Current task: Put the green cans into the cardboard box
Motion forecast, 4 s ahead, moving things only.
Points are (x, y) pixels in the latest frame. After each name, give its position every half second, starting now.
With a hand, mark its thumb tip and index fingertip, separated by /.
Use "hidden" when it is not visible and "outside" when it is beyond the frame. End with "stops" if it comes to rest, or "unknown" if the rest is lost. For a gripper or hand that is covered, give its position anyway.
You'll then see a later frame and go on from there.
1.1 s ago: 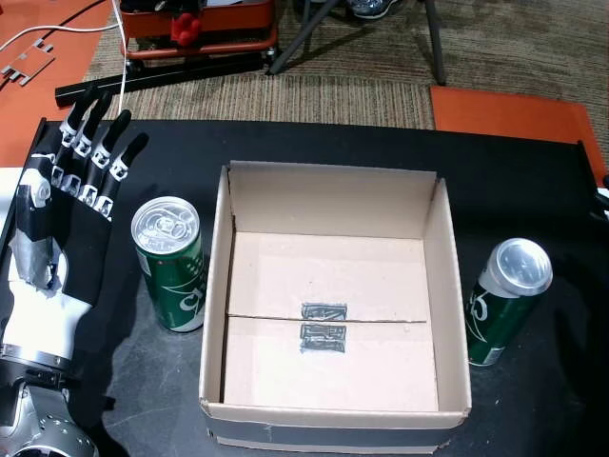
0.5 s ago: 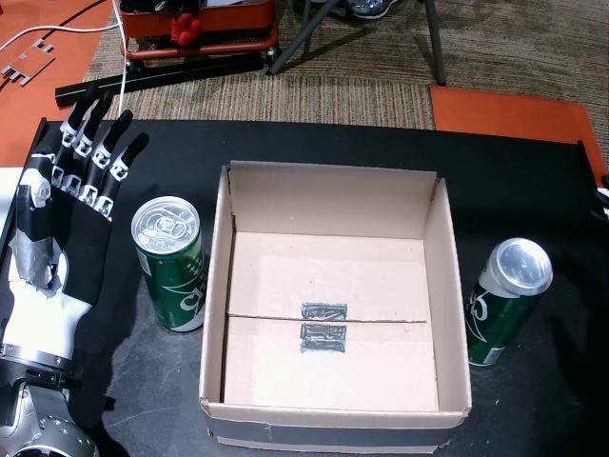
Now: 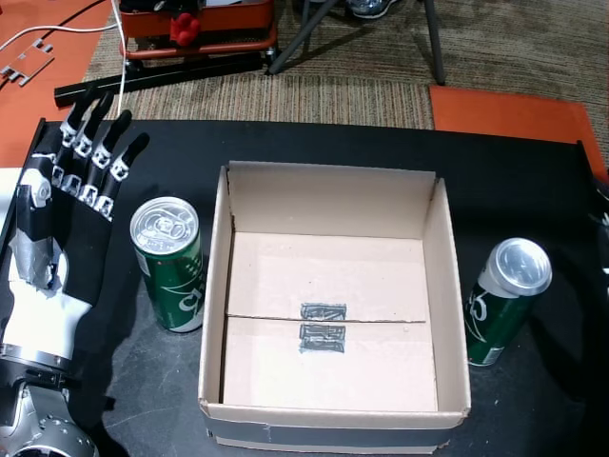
left robot hand: (53, 130)/(92, 88) (50, 127)/(89, 85) (46, 123)/(85, 82) (46, 122)/(84, 81) (44, 122)/(82, 80) (39, 121)/(79, 80) (38, 121)/(78, 80) (41, 121)/(79, 79) (43, 121)/(81, 79)
right robot hand: outside outside (542, 257)/(570, 170) (521, 270)/(547, 181) (508, 278)/(525, 199) (509, 272)/(525, 208) (509, 276)/(530, 217) (516, 274)/(536, 217) (516, 275)/(534, 221)

